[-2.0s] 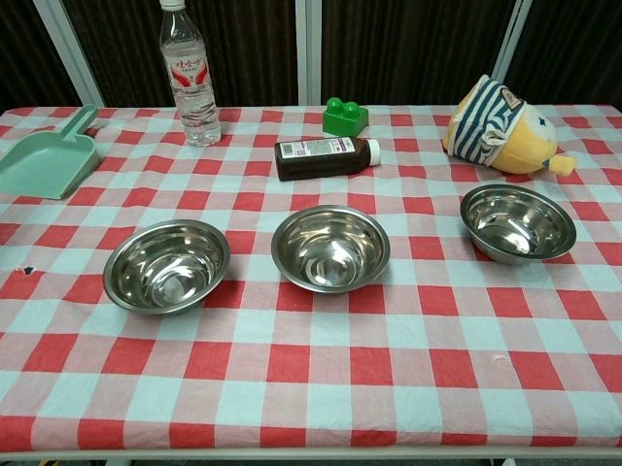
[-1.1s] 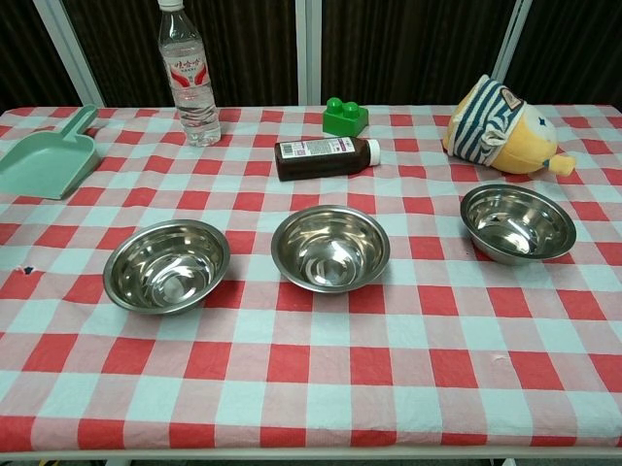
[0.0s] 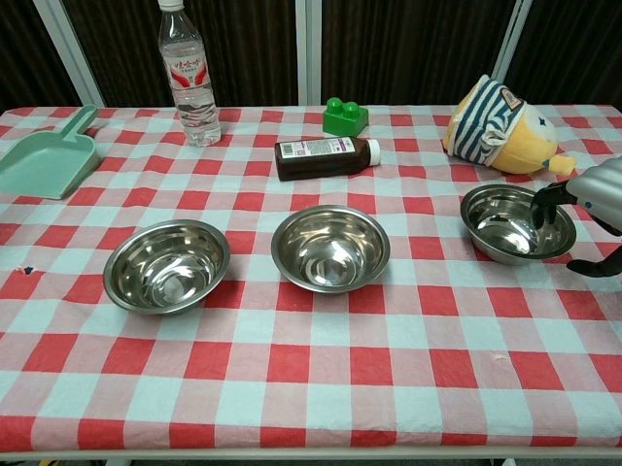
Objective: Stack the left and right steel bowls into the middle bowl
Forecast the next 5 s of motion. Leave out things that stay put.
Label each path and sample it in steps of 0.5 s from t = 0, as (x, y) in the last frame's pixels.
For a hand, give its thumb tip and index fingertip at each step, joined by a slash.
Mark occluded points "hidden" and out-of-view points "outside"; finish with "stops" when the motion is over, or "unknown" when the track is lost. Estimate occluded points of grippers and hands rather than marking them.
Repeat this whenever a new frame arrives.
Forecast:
steel bowl: (518, 224) (518, 223) (516, 215) (499, 187) (428, 183) (360, 203) (336, 246) (329, 249) stops
right robot hand: (569, 265)/(537, 226) (542, 265)/(521, 239) (529, 260)/(535, 248) (505, 237)/(515, 225) (439, 237)/(450, 225) (383, 258)/(385, 244) (402, 261)/(348, 213) (471, 178)/(398, 89) outside outside outside

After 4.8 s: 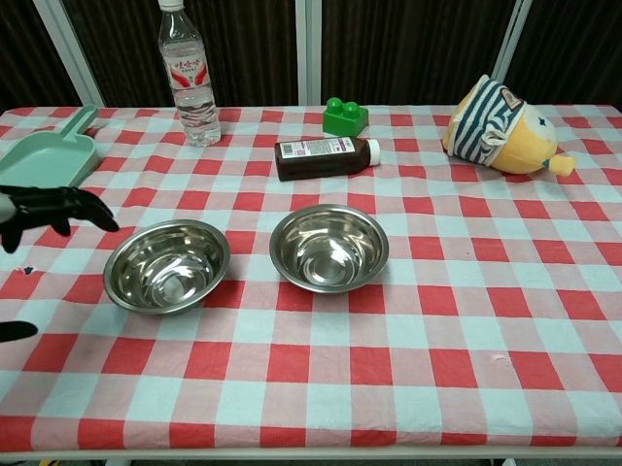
steel bowl: (166, 267) (166, 267) (166, 267) (166, 267) (164, 268) (173, 264) (195, 251) (241, 218) (304, 200) (332, 224) (332, 241)
left robot hand: (35, 330)/(117, 229) (114, 335)/(181, 269) (122, 327)/(177, 276) (133, 328)/(178, 288) (145, 331)/(177, 296) (162, 323)/(173, 293) (185, 305)/(176, 280) (224, 269)/(215, 249) (275, 246)/(279, 233) (287, 250)/(315, 236) (259, 207)/(315, 185)

